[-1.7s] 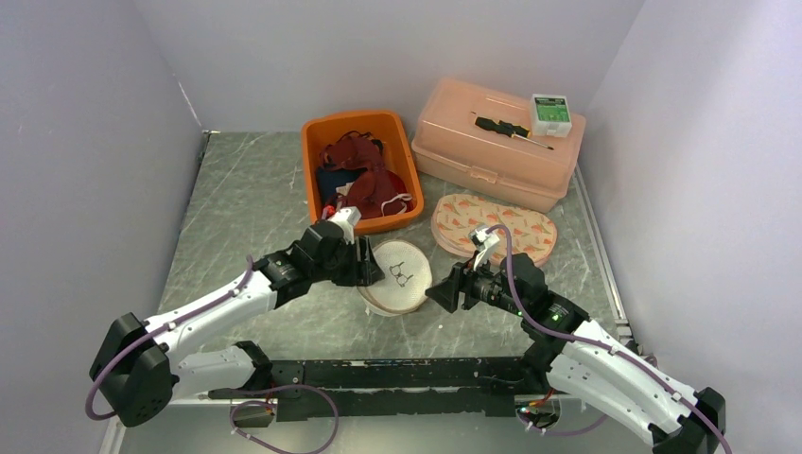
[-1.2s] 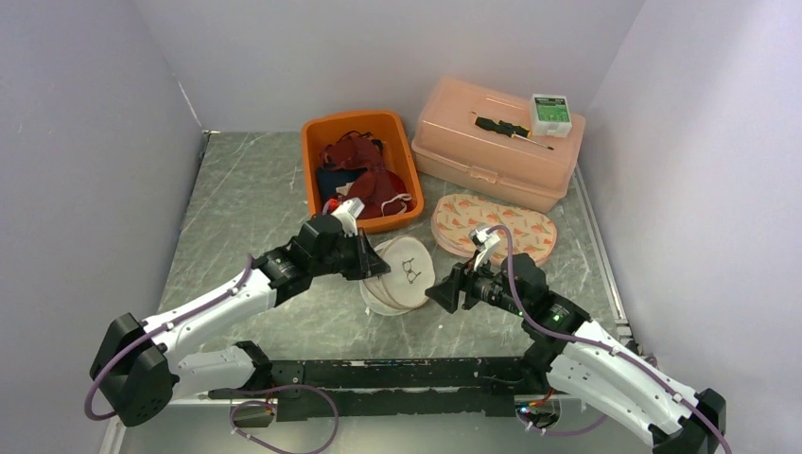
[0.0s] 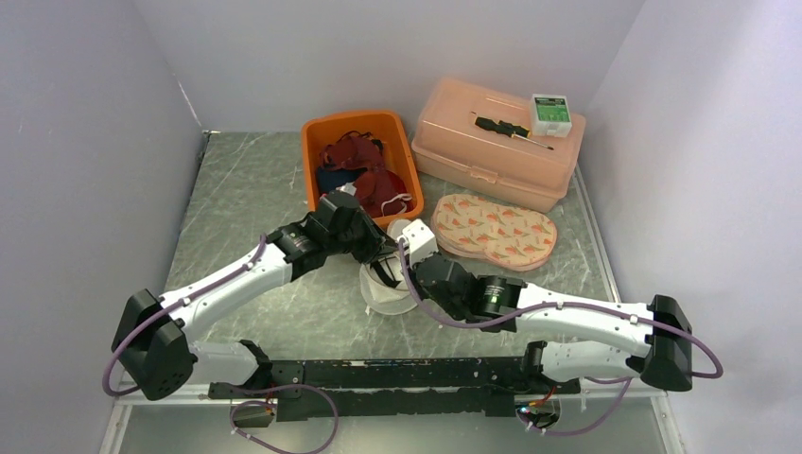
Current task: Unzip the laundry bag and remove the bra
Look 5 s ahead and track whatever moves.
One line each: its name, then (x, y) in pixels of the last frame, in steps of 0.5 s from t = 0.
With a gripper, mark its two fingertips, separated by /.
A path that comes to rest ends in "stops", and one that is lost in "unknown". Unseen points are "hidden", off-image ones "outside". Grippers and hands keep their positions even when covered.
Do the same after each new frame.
white round mesh laundry bag: (392, 272) (393, 275) (393, 277) (393, 277) (402, 271) (406, 263) (410, 264) (422, 269) (416, 272) stops
robot's left gripper: (400, 247)/(400, 247) (360, 253)/(379, 243) (350, 278)/(373, 273) (357, 274)/(357, 274) (349, 285)/(349, 285) (360, 258)/(360, 258) (359, 281)/(359, 281) (366, 280)/(366, 280) (361, 279)/(361, 279) (350, 275)/(350, 275) (351, 285)/(351, 285)
robot's right gripper: (410, 266)/(414, 263) (420, 275)/(421, 274) (419, 285)/(419, 285) (428, 279)/(429, 278) (470, 264)/(471, 265) (462, 233)/(463, 233) (461, 263)/(461, 262) (486, 259)/(507, 263) (410, 271)/(424, 265) (378, 287)/(394, 278) (395, 298)/(414, 290)

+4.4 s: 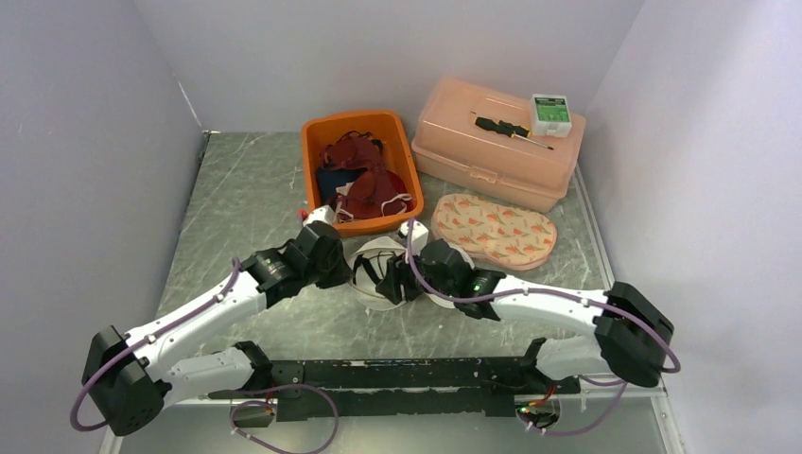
robot's left gripper: (352, 274)/(352, 274) (349, 284)/(349, 284) (356, 288)/(356, 288) (346, 296)/(346, 296) (337, 300)/(337, 300) (341, 291)/(341, 291) (343, 293)/(343, 293) (336, 293)/(345, 292) (354, 274)/(369, 272) (354, 283)/(379, 280) (357, 279)/(382, 279)
robot's right gripper: (377, 288)/(391, 278) (393, 297)/(411, 288) (398, 285)/(416, 276) (374, 297)/(382, 291) (381, 315)/(388, 308) (398, 266)/(419, 255) (399, 273)/(413, 267) (411, 275)/(412, 274) (414, 287)/(415, 286) (414, 290)/(415, 289) (415, 293)/(415, 293)

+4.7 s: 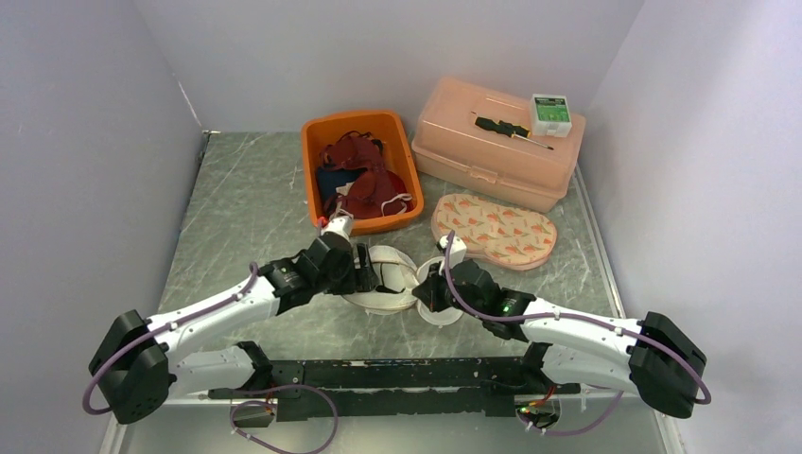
white round mesh laundry bag: (401, 285) (403, 286) (405, 288) (406, 288) (412, 288) (415, 290) stops
white bra with black straps: (382, 280) (384, 280) (388, 281) (390, 280) (392, 278) (394, 280) (396, 275) (397, 271) (397, 264) (400, 257) (407, 246)
robot's left gripper: (351, 282)/(378, 280) (362, 277)/(386, 279) (374, 282)/(391, 284) (383, 285)/(383, 285) (380, 285)/(380, 285) (383, 288)/(383, 288) (382, 281)/(382, 281) (383, 271)/(383, 271) (382, 267)/(382, 267) (384, 253)/(384, 253) (386, 233)/(386, 233)
robot's right gripper: (415, 290)/(415, 290) (414, 295)/(415, 294) (415, 296)/(415, 295) (415, 294)/(416, 293) (412, 277)/(433, 268) (424, 261)/(428, 260) (431, 255)/(431, 255) (432, 254)/(432, 254) (427, 256)/(440, 254) (437, 253)/(456, 249) (432, 246)/(451, 241)

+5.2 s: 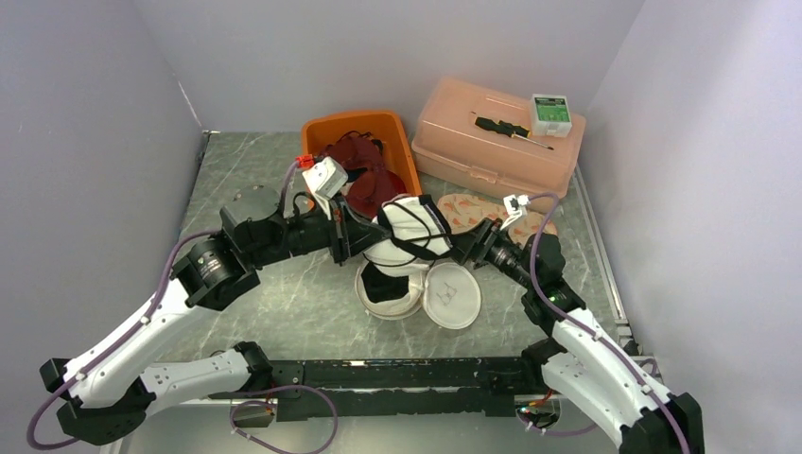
white bra with black straps: (410, 238) (420, 240) (405, 273) (403, 285) (402, 289) (401, 292) (402, 293) (402, 293) (403, 279) (405, 264) (405, 260)
robot's left gripper: (391, 231)/(391, 231) (402, 243)/(402, 243) (385, 271)/(385, 271) (386, 299)/(386, 299) (386, 304)/(386, 304) (386, 302)/(386, 302) (388, 303)/(388, 303) (390, 304)/(390, 304) (372, 283)/(394, 277) (338, 257)/(360, 262) (378, 261)/(392, 280)
robot's right gripper: (435, 239)/(447, 239) (460, 239)/(475, 239) (461, 253)/(477, 256) (454, 261)/(469, 262) (435, 295)/(445, 299) (419, 309)/(431, 316) (416, 306)/(423, 311) (416, 307)/(417, 308) (423, 286)/(424, 286) (432, 269)/(433, 268) (428, 260)/(428, 259)

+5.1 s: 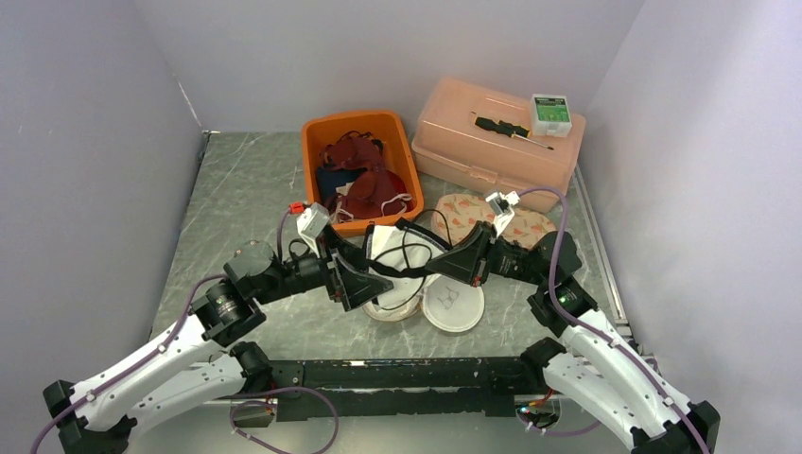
white bra with black straps: (405, 260) (406, 257) (405, 250) (391, 174) (343, 136) (359, 137) (360, 147) (358, 148) stops
robot's left gripper: (381, 259)/(393, 282) (396, 265)/(397, 266) (390, 255)/(390, 255) (377, 196)/(377, 196) (334, 150)/(335, 150) (356, 145)/(357, 145) (358, 163)/(358, 163) (349, 169)/(366, 149) (336, 143)/(358, 124) (368, 259)/(398, 265) (353, 285)/(380, 288)
robot's right gripper: (426, 262)/(426, 262) (425, 263)/(425, 262) (433, 267)/(448, 251) (461, 257)/(484, 247) (451, 277)/(473, 275) (449, 276)/(473, 274) (449, 276)/(473, 274) (450, 275)/(475, 273) (453, 268)/(479, 267) (434, 281)/(455, 278) (417, 289)/(436, 287)

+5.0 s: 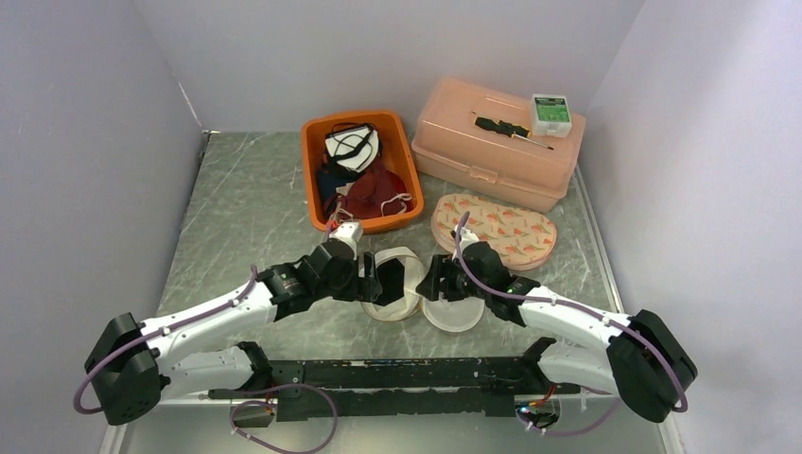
white round mesh laundry bag: (420, 291) (420, 292) (421, 294) (424, 301) (433, 309) (435, 309) (440, 309) (445, 309) stops
black garment: (386, 282) (387, 284) (389, 285) (392, 286) (398, 286) (401, 284) (407, 286) (411, 287) (414, 289) (416, 292) (418, 294)
robot's left gripper: (353, 286)/(380, 288) (363, 293)/(376, 294) (363, 297)/(373, 297) (361, 296)/(368, 296) (373, 289)/(376, 289) (384, 290)/(384, 290) (392, 292)/(392, 292) (398, 295)/(398, 295) (400, 297)/(400, 297) (403, 301)/(403, 301) (405, 307)/(405, 307)
robot's right gripper: (417, 289)/(436, 286) (411, 277)/(427, 275) (419, 285)/(420, 285) (431, 291)/(432, 290) (430, 286)/(450, 279) (402, 289)/(419, 280) (413, 286)/(435, 280) (411, 280)/(432, 274) (414, 287)/(437, 282) (419, 290)/(444, 286) (417, 296)/(431, 296)

